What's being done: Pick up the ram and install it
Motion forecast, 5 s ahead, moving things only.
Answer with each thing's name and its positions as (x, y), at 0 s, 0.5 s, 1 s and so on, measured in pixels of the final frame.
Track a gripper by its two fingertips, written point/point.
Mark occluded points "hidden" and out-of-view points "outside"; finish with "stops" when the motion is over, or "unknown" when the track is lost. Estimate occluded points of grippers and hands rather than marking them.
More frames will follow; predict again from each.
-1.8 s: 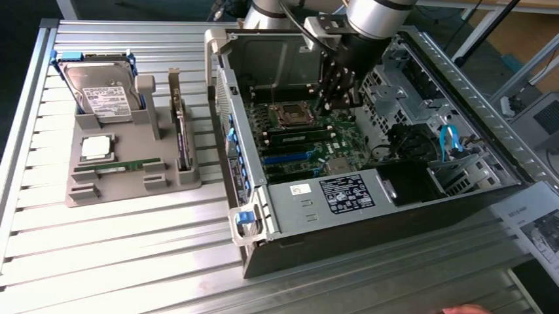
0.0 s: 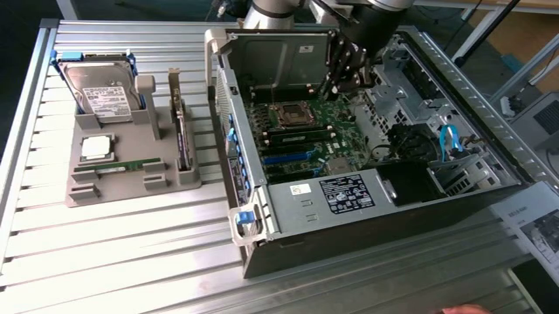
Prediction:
gripper: (315, 134)/(316, 138) (316, 131)/(316, 135) (316, 127)/(317, 131) (317, 126)/(317, 130) stops

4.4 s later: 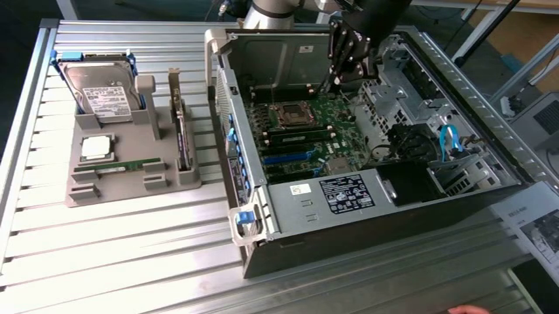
gripper: (317, 128)/(317, 128) (319, 128)/(319, 128) (324, 128)/(324, 128) (329, 128)/(329, 128) (334, 128)/(334, 128) (338, 129)/(338, 129) (340, 129)/(340, 129) (340, 129)/(340, 129) stops

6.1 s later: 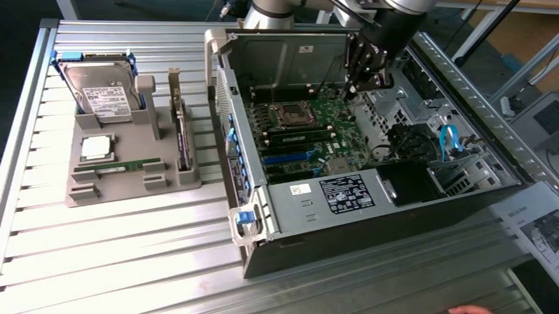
gripper: (337, 138)/(337, 138) (337, 139)/(337, 139) (336, 141)/(336, 141) (335, 143)/(335, 143) (335, 145)/(335, 145) (334, 148)/(334, 148) (333, 151)/(333, 151) (332, 153)/(332, 154) (332, 156)/(332, 156) (331, 159)/(331, 159) (330, 161)/(330, 162)

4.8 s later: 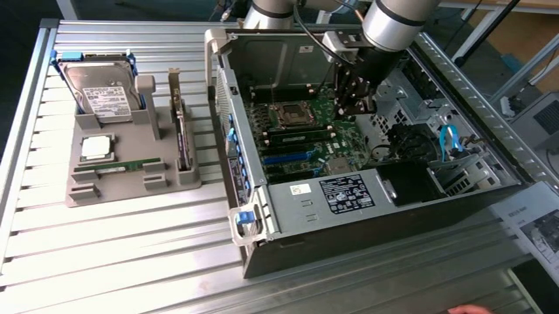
gripper: (330, 160)/(330, 161) (330, 163)/(330, 163) (329, 165)/(329, 165) (328, 168)/(328, 168) (328, 170)/(328, 170) stops

